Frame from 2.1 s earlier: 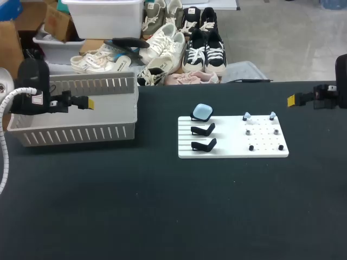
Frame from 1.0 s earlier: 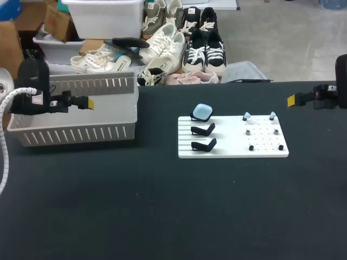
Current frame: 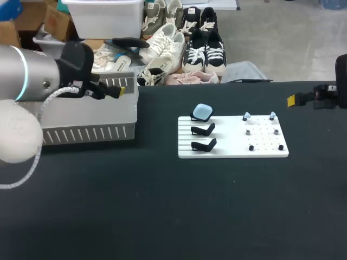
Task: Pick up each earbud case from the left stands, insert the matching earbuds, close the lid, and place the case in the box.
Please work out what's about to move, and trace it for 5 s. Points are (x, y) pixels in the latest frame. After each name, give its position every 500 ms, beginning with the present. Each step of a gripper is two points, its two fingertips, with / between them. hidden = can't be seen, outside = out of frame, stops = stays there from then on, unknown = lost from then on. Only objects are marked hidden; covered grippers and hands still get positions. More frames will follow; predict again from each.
robot's left gripper: (99, 78)/(123, 91) (136, 74)/(153, 93) (154, 78)/(162, 98) (169, 88)/(174, 106) (181, 92)/(185, 110) (191, 96)/(195, 114) (194, 100)/(198, 117) (195, 102)/(200, 119) (197, 104)/(201, 121) (198, 105)/(203, 122) (198, 107)/(203, 121)

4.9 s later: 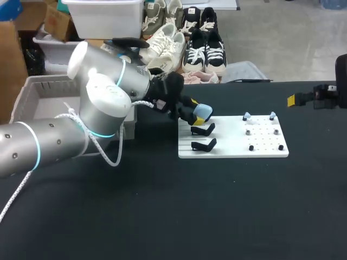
light blue earbud case: (202, 112) (202, 112) (203, 112) (202, 110) (201, 107) (200, 99) (208, 96) (220, 96) (225, 98) (227, 101) (225, 104)
robot's left gripper: (198, 107)/(202, 121) (199, 108)/(203, 121) (200, 109)/(203, 119) (200, 111)/(202, 117) (201, 110)/(202, 115) (199, 101)/(200, 106) (206, 98)/(208, 104) (217, 97)/(220, 103) (225, 102)/(227, 109) (226, 103)/(228, 110) (224, 109)/(226, 116)
robot's right gripper: (290, 103)/(314, 105) (290, 103)/(314, 105) (290, 103)/(314, 105) (290, 103)/(314, 105) (290, 103)/(314, 105) (290, 103)/(314, 105) (280, 105)/(303, 104) (252, 108)/(275, 105) (239, 109)/(260, 105) (237, 105)/(256, 102) (245, 93)/(264, 90)

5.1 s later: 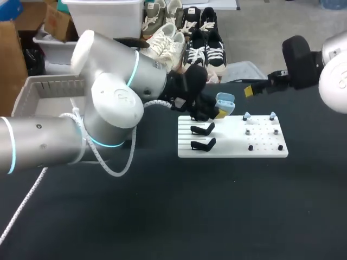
robot's right gripper: (247, 93)/(267, 90) (256, 101)/(278, 97) (261, 103)/(283, 99) (265, 103)/(287, 99) (267, 106)/(290, 100) (265, 114)/(290, 105) (265, 118)/(290, 104) (266, 120)/(290, 108) (265, 121)/(287, 110) (269, 118)/(283, 111) (269, 119)/(281, 113)

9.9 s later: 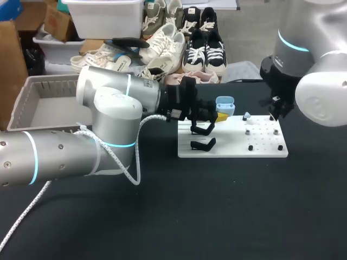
light blue earbud: hidden hidden hidden hidden (242, 97) (232, 96) (232, 100) (230, 101) stops
robot's right gripper: (276, 117)/(281, 115) (277, 118)/(282, 116) (268, 110)/(274, 110) (252, 108)/(257, 109) (238, 100)/(243, 101) (229, 99)/(235, 100) (230, 103)/(235, 104) (228, 104)/(234, 105) stops

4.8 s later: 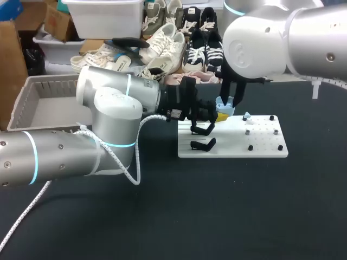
robot's right gripper: (228, 104)/(233, 106) (228, 106)/(233, 107) (227, 107)/(233, 108) (227, 106)/(233, 107) (227, 107)/(232, 108) (227, 107)/(232, 108) (227, 107)/(233, 109) (224, 102)/(233, 105) (242, 92)/(254, 95) (261, 104)/(273, 107) (255, 111)/(265, 115)

